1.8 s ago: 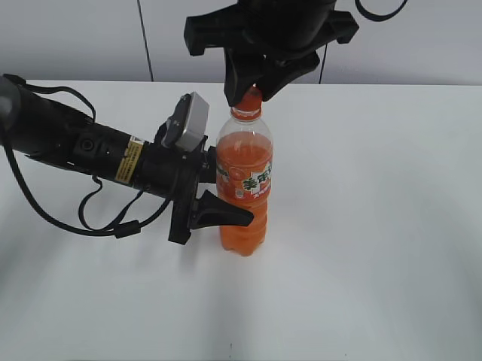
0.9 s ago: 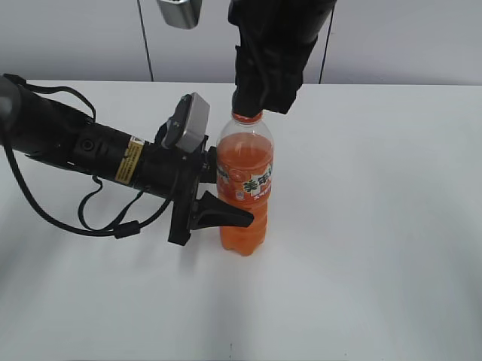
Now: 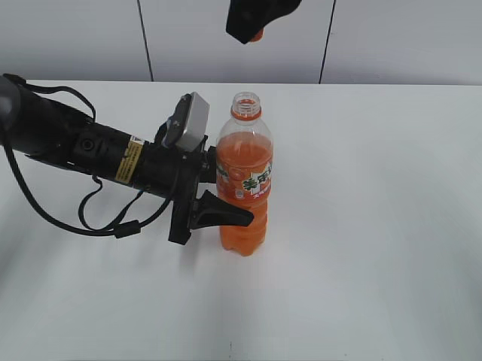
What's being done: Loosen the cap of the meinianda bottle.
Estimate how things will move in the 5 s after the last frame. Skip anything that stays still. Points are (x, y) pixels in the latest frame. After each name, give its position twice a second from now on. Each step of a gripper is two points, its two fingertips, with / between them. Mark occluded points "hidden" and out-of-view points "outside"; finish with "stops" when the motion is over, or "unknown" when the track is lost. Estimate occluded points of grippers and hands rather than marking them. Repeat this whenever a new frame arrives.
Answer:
orange bottle cap: (252, 32) (346, 2) (407, 84) (378, 174) (370, 203) (369, 207) (367, 214) (359, 217) stops
orange soda bottle: (245, 177) (245, 177) (245, 177) (245, 174) (245, 162) stops
robot's left gripper: (246, 192)/(244, 216) (246, 192)/(244, 216) (246, 192)/(244, 216) (246, 190)/(245, 214) (245, 174)/(248, 196) (245, 174)/(248, 195) (245, 174)/(248, 195) (245, 174)/(248, 195) (245, 174)/(248, 195) (243, 170)/(247, 204) (217, 181)/(213, 215)
robot's right gripper: (247, 34)/(258, 16) (341, 3)/outside (389, 101)/(408, 96) (358, 180)/(377, 179) (361, 213)/(377, 209) (357, 213)/(373, 209) (354, 220)/(378, 213) (349, 223)/(384, 214) (348, 220)/(384, 211) (351, 192)/(389, 184) (358, 167)/(397, 159)

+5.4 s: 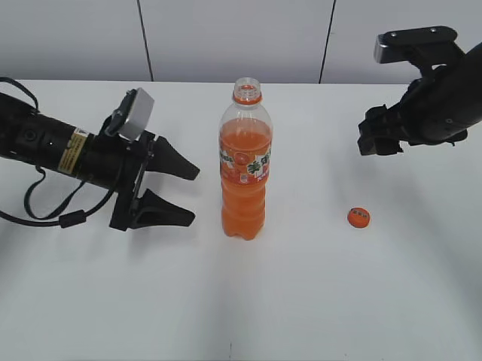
robot's left gripper: (191, 175)/(187, 206) (118, 92)/(140, 116) outside/(38, 72) outside/(26, 124) outside outside outside outside outside stops
robot's right gripper: (363, 153)/(404, 144) (382, 101)/(425, 86) (439, 58)/outside (470, 40)/outside outside outside outside outside outside outside outside

